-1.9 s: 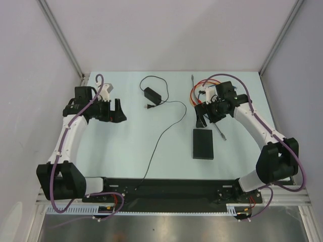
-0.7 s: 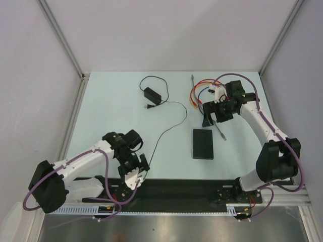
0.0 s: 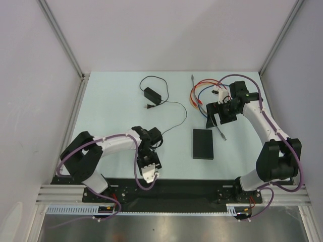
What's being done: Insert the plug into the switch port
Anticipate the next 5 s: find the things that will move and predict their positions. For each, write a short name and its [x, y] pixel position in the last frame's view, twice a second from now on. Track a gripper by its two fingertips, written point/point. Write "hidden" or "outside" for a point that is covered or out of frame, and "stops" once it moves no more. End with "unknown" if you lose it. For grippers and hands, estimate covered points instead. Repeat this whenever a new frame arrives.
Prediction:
black network switch: [203, 144] [203, 144] [203, 144] [203, 144] [203, 144] [203, 144] [201, 145] [199, 146] [196, 148] stops
black power adapter cord with plug: [161, 117] [160, 113] [156, 105] [157, 107] [158, 109] [158, 109] [158, 111] [158, 112] stops
robot's left gripper: [156, 166]/[147, 169] [152, 155]/[152, 155] [139, 137]/[139, 137] [144, 139]/[145, 142] [150, 149]/[150, 155] [155, 151]/[153, 157] [159, 154]/[158, 156] [166, 153]/[166, 153] [182, 161]/[182, 161] stops
robot's right gripper: [207, 127]/[221, 123] [211, 127]/[225, 124] [212, 129]/[225, 125] [211, 135]/[220, 134] [209, 137]/[216, 137] [208, 138]/[214, 138] [208, 138]/[214, 139] [206, 141]/[209, 142] [201, 143]/[204, 144] stops

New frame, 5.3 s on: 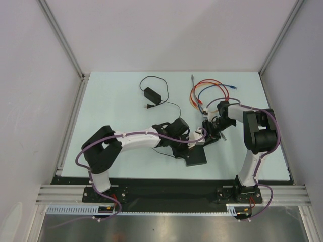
robot's left gripper: [186, 157]/[186, 157] [182, 155]/[182, 155] [179, 164]/[179, 164] [179, 163]/[179, 163] [180, 161]/[180, 161] stops
robot's right gripper: [200, 145]/[202, 145] [205, 141]/[213, 143] [201, 150]/[207, 151] [198, 153]/[203, 154] stops

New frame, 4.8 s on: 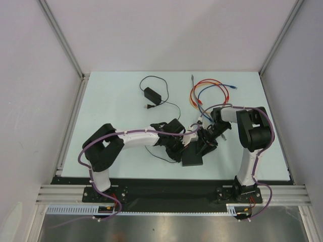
black network switch: [191, 151] [191, 151] [191, 151] [191, 151] [191, 150] [189, 149] [189, 148] [189, 148] [188, 149] [188, 150] [184, 147]
robot's left gripper: [180, 161]/[180, 161] [180, 160]/[180, 160] [180, 160]/[180, 160] [181, 160]/[181, 160] [180, 153]/[182, 157] [177, 153]/[179, 159] [176, 153]/[177, 159] [175, 157]/[176, 158] [175, 159]/[175, 159] stops
robot's right gripper: [197, 154]/[201, 155] [197, 154]/[201, 156] [196, 155]/[200, 156] [196, 155]/[200, 156] [196, 154]/[200, 155] [195, 153]/[199, 155] [195, 153]/[199, 155] [195, 153]/[199, 155] [196, 154]/[198, 155] [195, 154]/[197, 155] [192, 153]/[195, 154]

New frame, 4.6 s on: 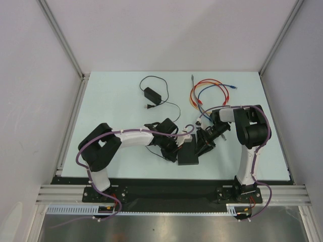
black network switch: [188, 150] [183, 147] [174, 144] [161, 142] [156, 141] [154, 139] stops
black power adapter cord with plug: [158, 114] [157, 113] [156, 112] [153, 110] [153, 108] stops
grey ethernet cable: [204, 109] [204, 109] [204, 109] [204, 109] [204, 109] [204, 109] [204, 109] [204, 109] [204, 109] [205, 103] [202, 88]
robot's left gripper: [176, 161]/[176, 161] [174, 161]/[174, 161] [163, 150]/[163, 150] [149, 149]/[149, 153] [144, 140]/[145, 144] [142, 131]/[144, 134] [142, 109]/[146, 116] [143, 101]/[148, 108] [143, 98]/[148, 105] [143, 86]/[150, 95] [159, 88]/[163, 104]
robot's right gripper: [195, 154]/[197, 155] [191, 153]/[194, 154] [180, 143]/[183, 145] [167, 144]/[171, 146] [161, 150]/[166, 151] [157, 144]/[162, 146] [191, 117]/[198, 116] [211, 126]/[216, 124] [218, 132]/[221, 131] [214, 119]/[214, 119] [195, 101]/[195, 101]

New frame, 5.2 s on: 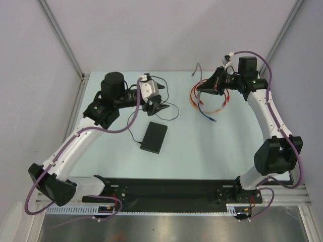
grey ethernet cable: [199, 81] [198, 83] [202, 77] [203, 72] [204, 72] [201, 71] [207, 77] [230, 135] [233, 152] [226, 151] [225, 150]
robot's left gripper: [165, 88]/[170, 105] [175, 91]/[178, 105] [179, 94]/[186, 104] [187, 99]/[192, 103] [184, 98]/[191, 102] [183, 96]/[188, 100] [190, 100]/[190, 100] [199, 135]/[199, 135] [191, 138]/[191, 138] [191, 135]/[191, 135] [190, 134]/[190, 134]
robot's right gripper: [197, 89]/[197, 89] [190, 93]/[190, 93] [191, 88]/[191, 88] [189, 85]/[189, 85] [190, 86]/[190, 86] [187, 86]/[187, 86] [200, 85]/[208, 87] [242, 99]/[256, 93] [201, 133]/[203, 128] [195, 135]/[197, 130] [194, 140]/[196, 137]

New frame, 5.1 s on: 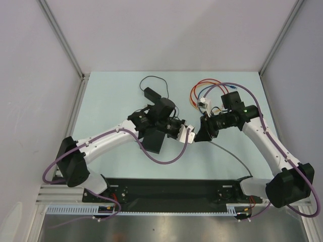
grey ethernet cable: [225, 150] [239, 136] [226, 135] [223, 137] [221, 137] [221, 140] [220, 142] [219, 140] [219, 141] [220, 153] [222, 153]
robot's left gripper: [190, 133]/[190, 133] [182, 119]/[181, 131] [183, 112]/[185, 122] [187, 120]/[186, 127] [186, 125]/[186, 128] [186, 132]/[186, 132] [184, 136]/[184, 136] [183, 134]/[183, 134] [183, 134]/[183, 134] [157, 117]/[160, 117] [147, 126]/[152, 126]
robot's right gripper: [194, 140]/[196, 137] [209, 120]/[209, 120] [203, 133]/[203, 133] [196, 133]/[196, 133] [195, 131]/[195, 131] [194, 140]/[196, 126] [193, 138]/[194, 131] [192, 136]/[193, 132] [191, 134]/[191, 134] [193, 144]/[193, 144] [183, 137]/[183, 137]

